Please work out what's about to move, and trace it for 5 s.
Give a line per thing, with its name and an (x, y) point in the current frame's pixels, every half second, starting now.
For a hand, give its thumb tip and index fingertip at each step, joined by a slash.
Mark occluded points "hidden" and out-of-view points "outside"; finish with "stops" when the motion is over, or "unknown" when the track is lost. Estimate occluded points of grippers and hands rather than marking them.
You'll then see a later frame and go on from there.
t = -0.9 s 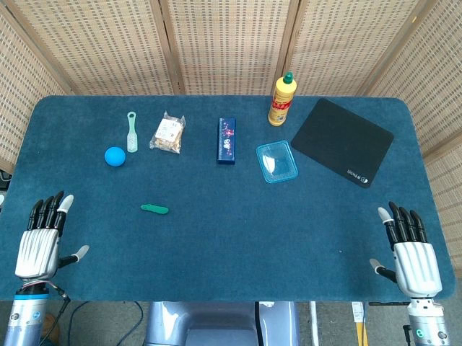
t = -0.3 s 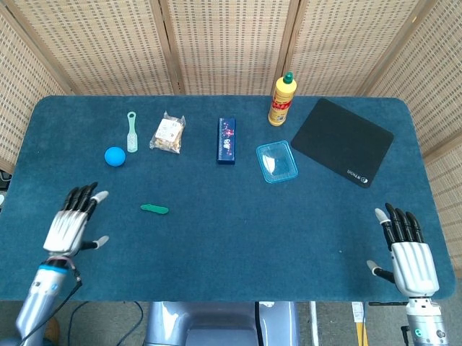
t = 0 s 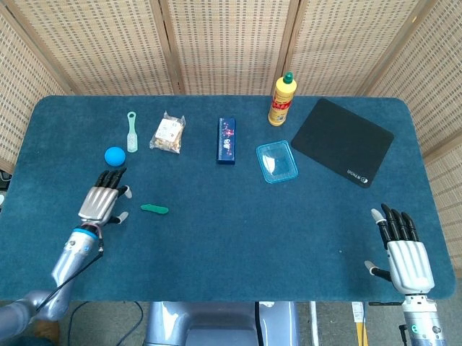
green modeling clay strip: (154, 209) (154, 209) (154, 209) (156, 210) (156, 209) (171, 209) (213, 213) (251, 219) (263, 222) stops
left robot hand: (127, 213)/(130, 197) (140, 210)/(144, 200) (147, 212)/(149, 203) (149, 212)/(151, 205) (149, 210)/(151, 205) (164, 211)/(167, 206) (207, 215)/(211, 210) (244, 221)/(249, 215) (256, 224)/(260, 218) (256, 226)/(259, 220) (258, 227)/(260, 221)
right robot hand: (366, 262)/(373, 210) (364, 262)/(370, 210) (363, 262)/(370, 210) (363, 263)/(369, 211) (363, 263)/(368, 211) (349, 261)/(349, 209) (315, 249)/(305, 206) (284, 236)/(269, 206) (274, 231)/(261, 211) (269, 228)/(261, 212) (268, 227)/(260, 214)

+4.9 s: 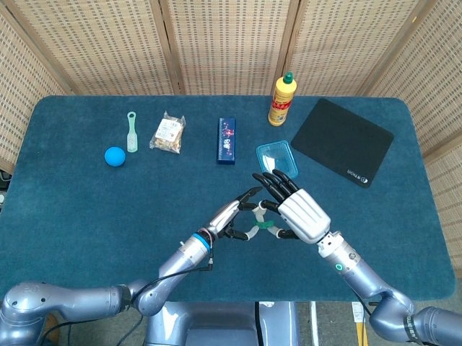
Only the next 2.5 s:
green modeling clay strip: (264, 224) (263, 222) (262, 220) (260, 213) (272, 206) (295, 206)
left robot hand: (258, 227)/(261, 221) (257, 226)/(260, 220) (255, 223)/(258, 218) (246, 216)/(249, 210) (210, 195)/(213, 190) (173, 177)/(176, 172)
right robot hand: (268, 228)/(261, 213) (269, 225)/(260, 216) (271, 221)/(264, 215) (277, 215)/(271, 211) (290, 207)/(284, 203) (299, 204)/(294, 200)

